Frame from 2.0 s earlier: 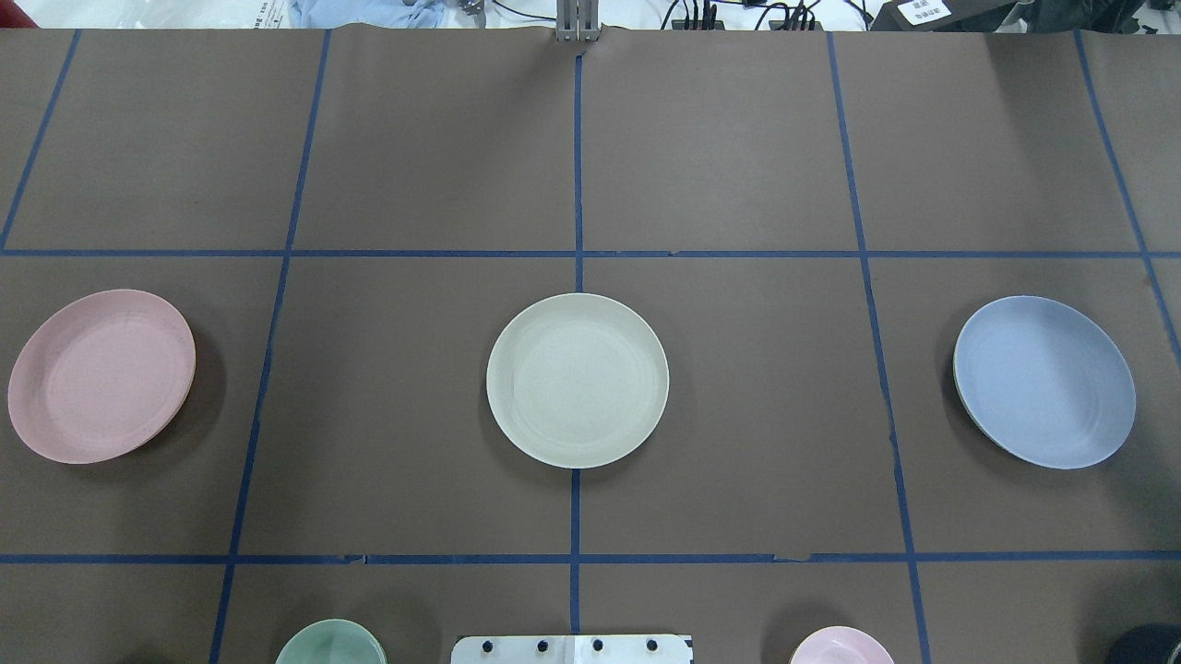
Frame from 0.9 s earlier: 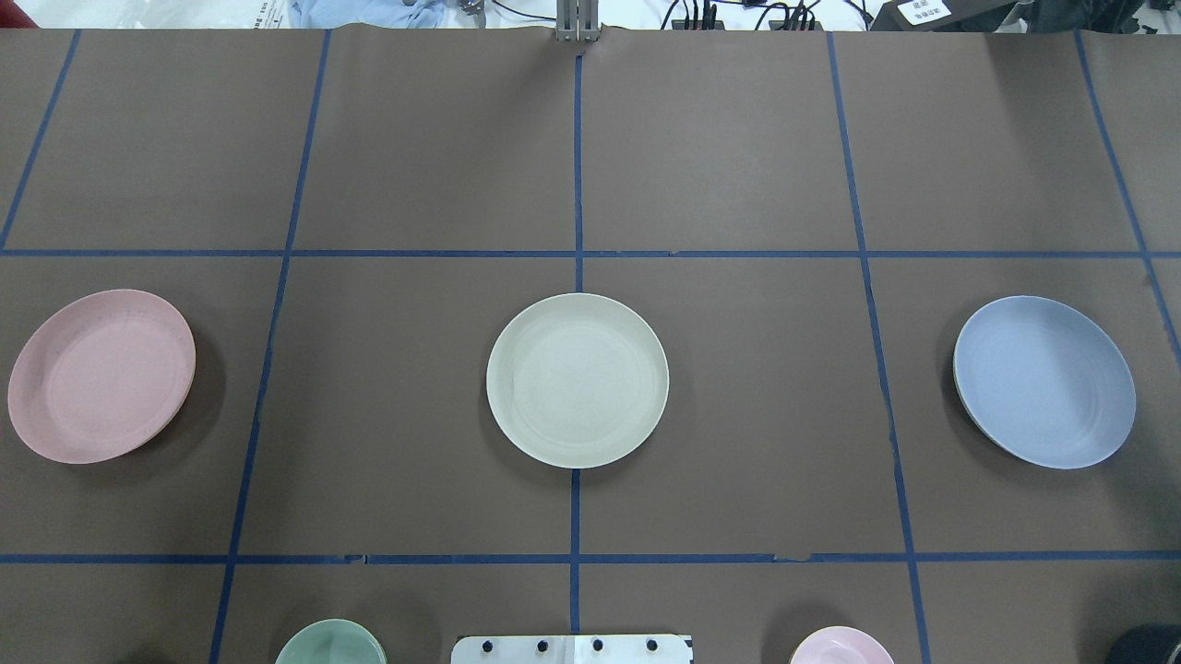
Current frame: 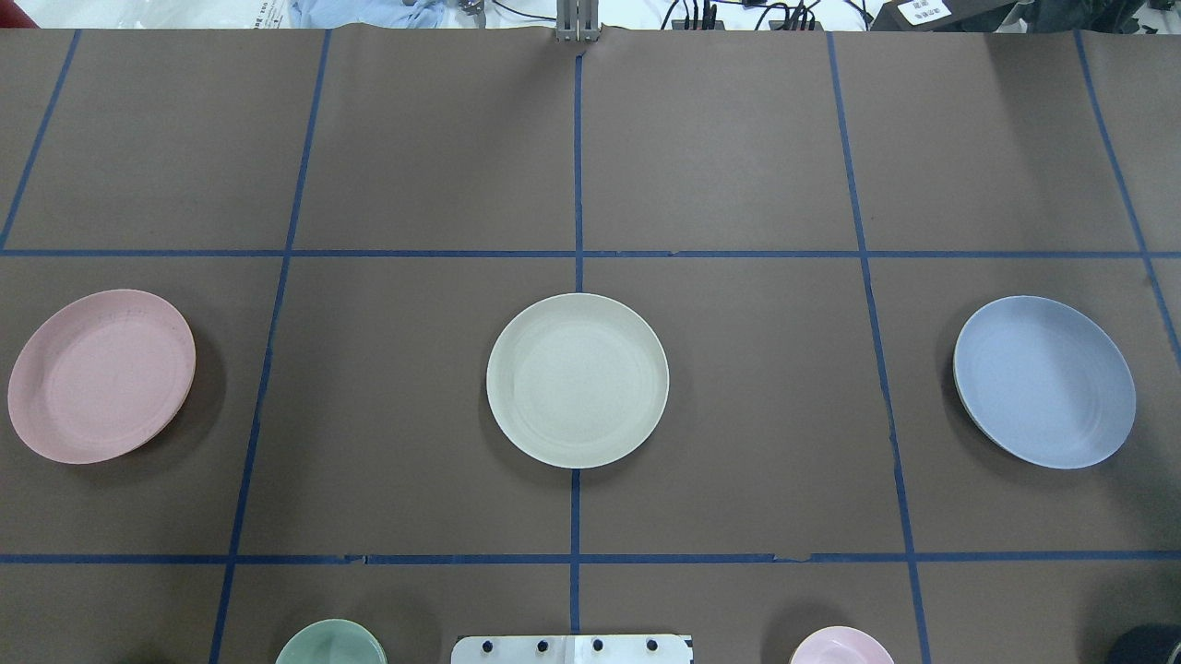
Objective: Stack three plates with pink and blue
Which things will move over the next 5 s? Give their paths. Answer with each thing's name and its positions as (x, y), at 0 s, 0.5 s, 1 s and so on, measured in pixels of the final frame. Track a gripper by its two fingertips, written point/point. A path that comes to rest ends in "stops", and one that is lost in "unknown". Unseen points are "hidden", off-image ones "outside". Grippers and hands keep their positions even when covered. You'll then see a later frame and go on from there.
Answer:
pink plate: (101, 376) (101, 376) (101, 376) (101, 376) (101, 376) (101, 376) (125, 372) (226, 365) (409, 362) (539, 361) (576, 371)
robot's left gripper: outside outside outside outside outside/(1, 364) outside/(37, 377) (26, 370)/(52, 377) (119, 327)/(123, 327) (313, 335)/(316, 334) (454, 367)/(457, 366) (490, 378)/(502, 376)
robot's right gripper: outside outside (1162, 300)/outside (1154, 311)/outside (1150, 311)/outside (1144, 314)/outside (1144, 314)/outside (1145, 317)/outside (1148, 333)/outside (1153, 368)/outside (1152, 382)/outside

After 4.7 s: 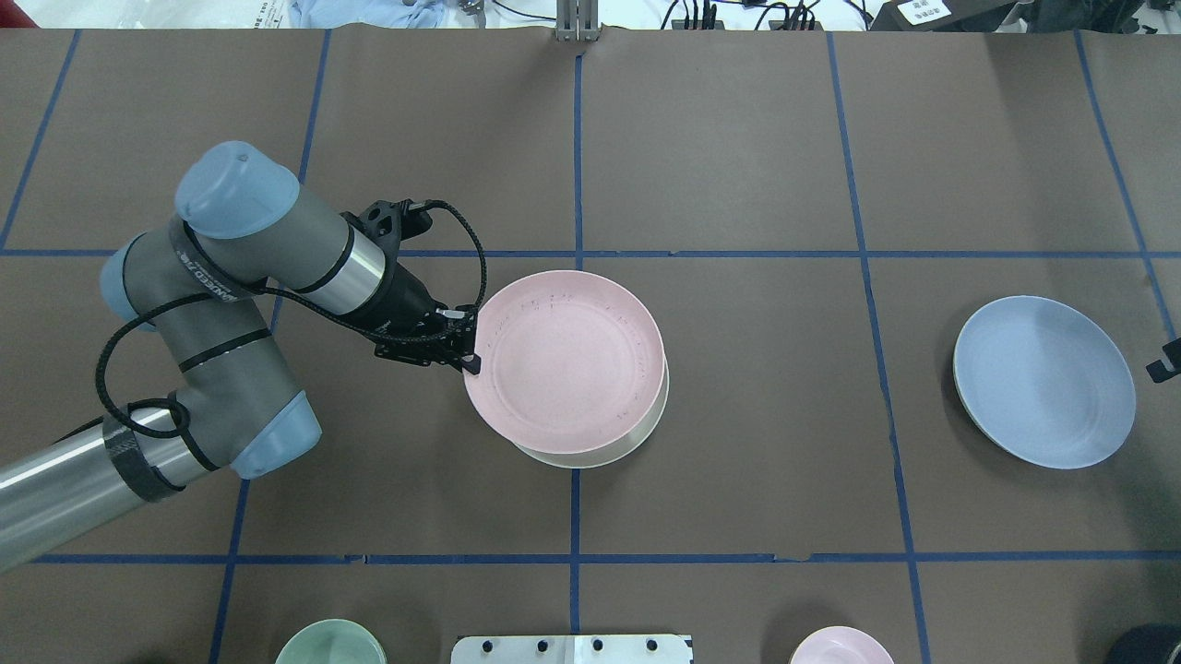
pink plate: (565, 361) (584, 378) stops
blue plate: (1044, 382) (1044, 382) (1044, 382) (1044, 382) (1044, 382) (1040, 383) (1037, 383) (1012, 368) (918, 334) (733, 335) (598, 368)
robot's left gripper: (474, 367)/(477, 367) (489, 382)/(518, 376) (472, 377)/(534, 363) (468, 365)/(531, 350) (441, 337)/(503, 322) (333, 287)/(391, 281) (239, 272)/(294, 272) (123, 259)/(176, 269) (15, 227)/(71, 246) outside/(47, 243) outside/(43, 243)
robot's right gripper: (1154, 375)/outside (1148, 391)/outside (1118, 393)/(1170, 387) (1105, 374)/(1148, 367) (1098, 366)/(1146, 359) (1092, 367)/(1137, 360) (1091, 369)/(1124, 363) (1096, 362)/(1098, 362) (1027, 326)/(1029, 326) (790, 336)/(793, 337) (691, 382)/(694, 382)

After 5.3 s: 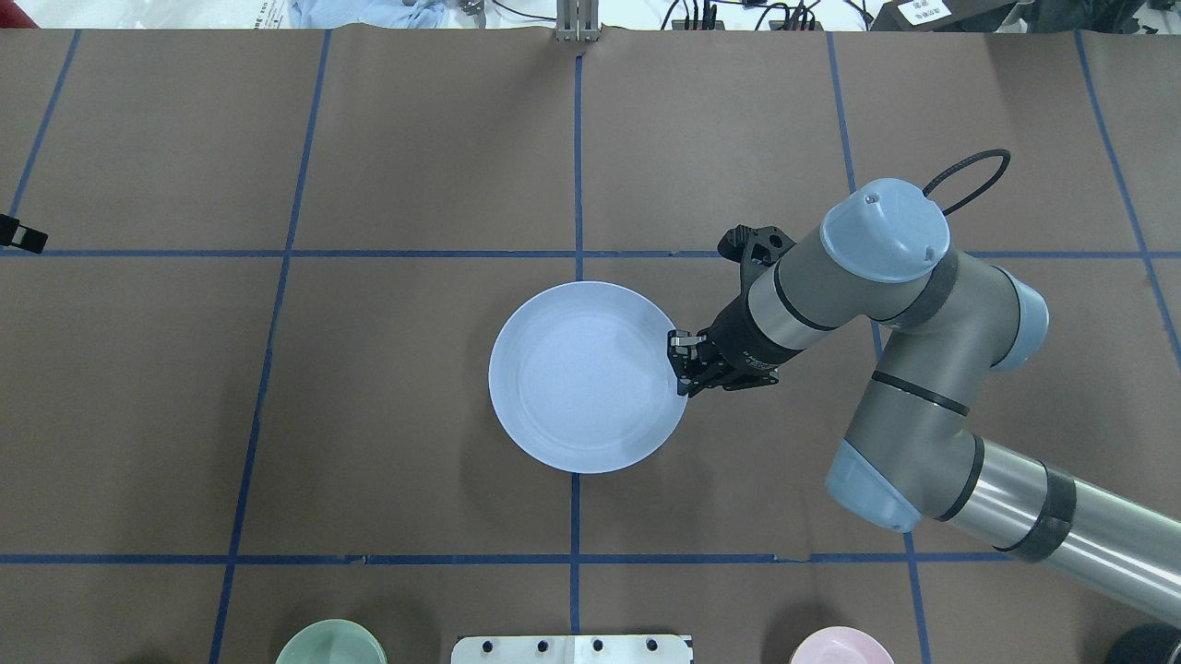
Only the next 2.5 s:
robot's left gripper: outside/(42, 243) outside/(37, 248) outside outside outside outside
robot's right gripper: (683, 388)/(686, 388) (676, 378)/(698, 383) (779, 305)/(839, 329) (1036, 279)/(1102, 291) outside outside

